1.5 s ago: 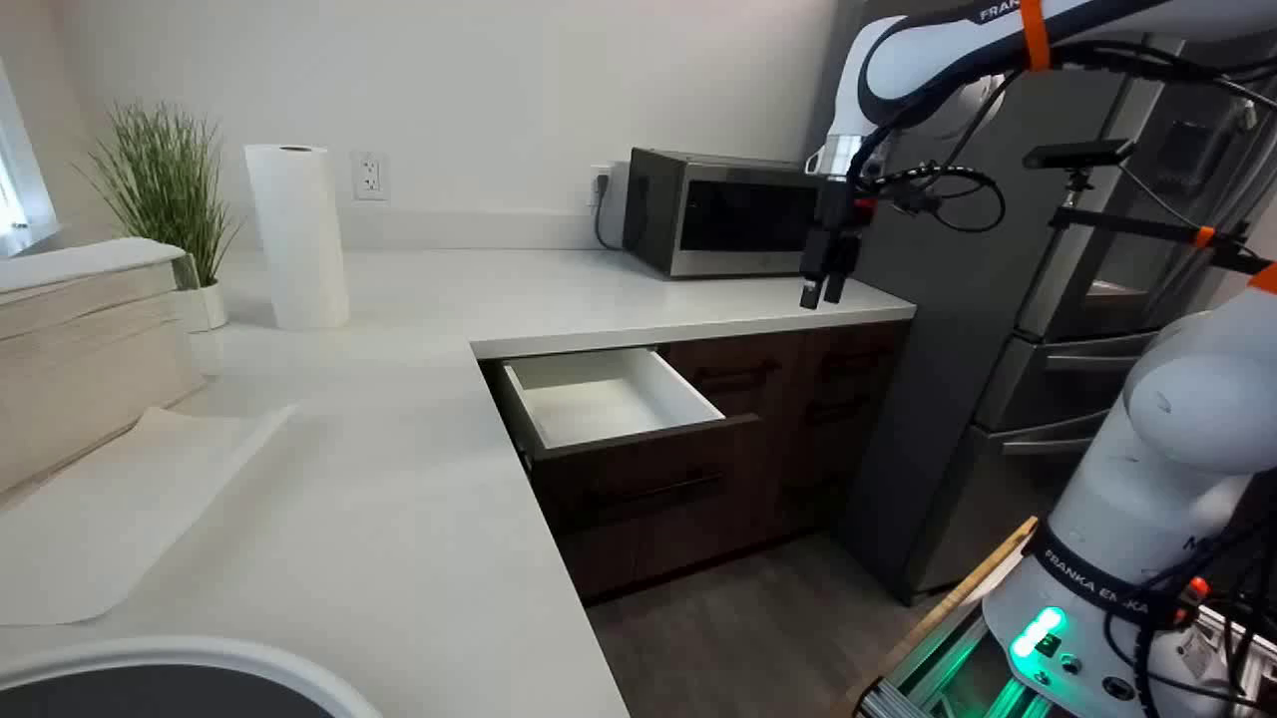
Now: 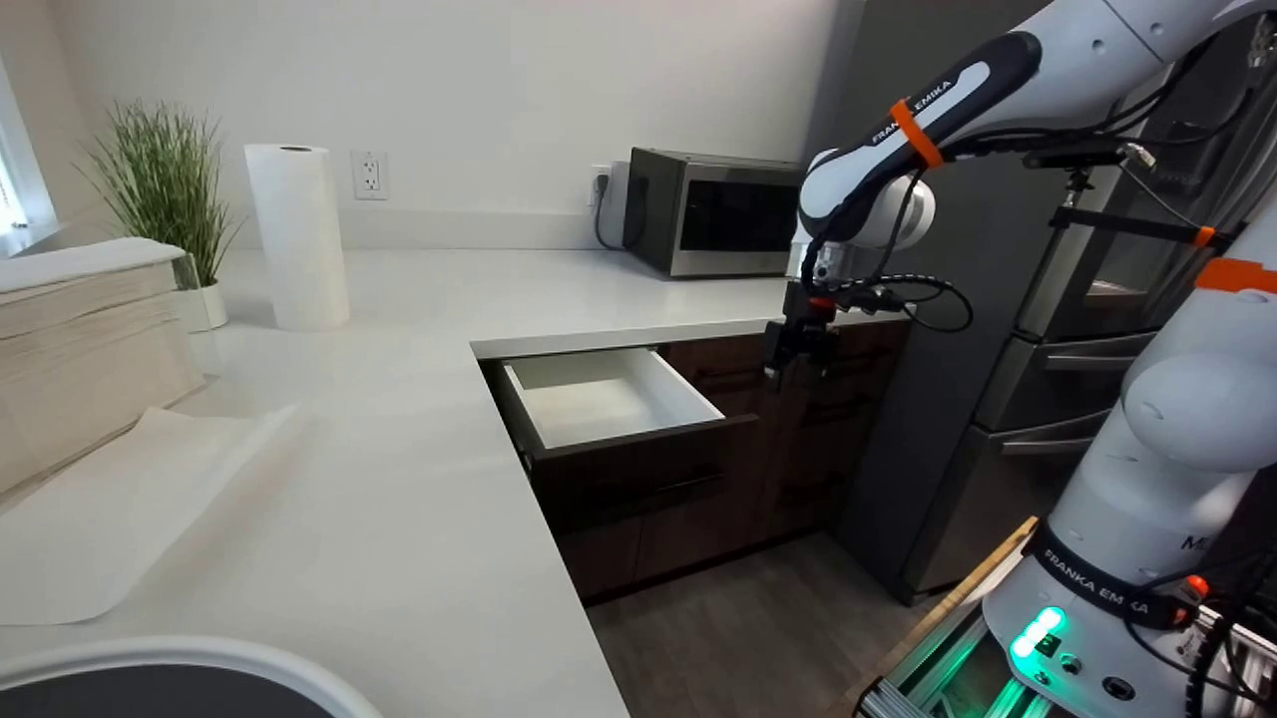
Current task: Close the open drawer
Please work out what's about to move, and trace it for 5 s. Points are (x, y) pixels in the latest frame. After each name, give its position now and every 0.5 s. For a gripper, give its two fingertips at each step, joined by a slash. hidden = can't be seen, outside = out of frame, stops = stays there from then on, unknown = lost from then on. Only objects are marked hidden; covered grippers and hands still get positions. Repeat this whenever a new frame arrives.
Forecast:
dark wood drawer with white interior: (613, 425) (613, 425) (613, 425) (610, 422) (603, 413) (597, 407) (595, 405) (586, 394) (578, 386) (571, 380) (567, 378)
gripper: (810, 390)/(775, 393) (805, 393)/(769, 396) (773, 434)/(748, 439) (738, 441)/(736, 442) (729, 427)/(729, 427) (721, 413)/(721, 413) (720, 411)/(720, 411) (702, 403)/(702, 403) (681, 389)/(681, 389) (666, 374)/(666, 374) (658, 367)/(658, 367)

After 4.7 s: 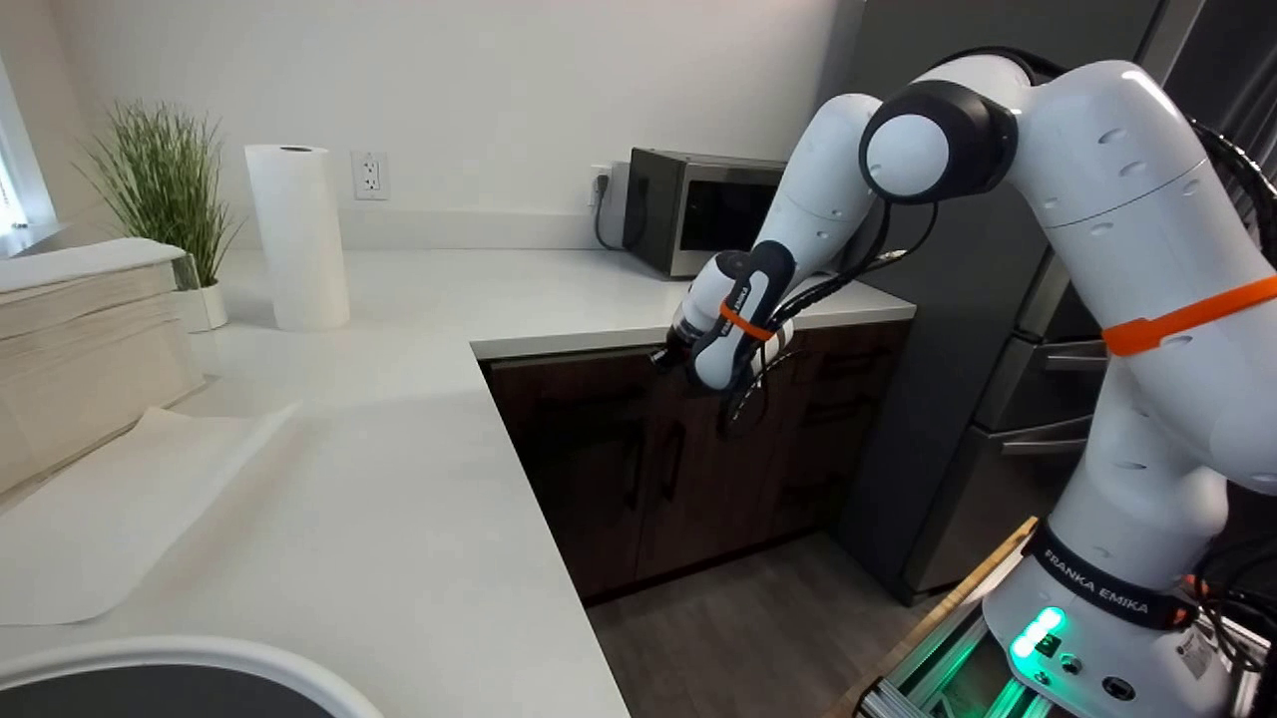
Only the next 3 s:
gripper: (663, 371)/(662, 371) (657, 366)/(657, 366) (654, 364)/(654, 364) (660, 370)/(656, 372) (684, 367)/(656, 379) (714, 322)/(665, 333) (736, 285)/(684, 288)

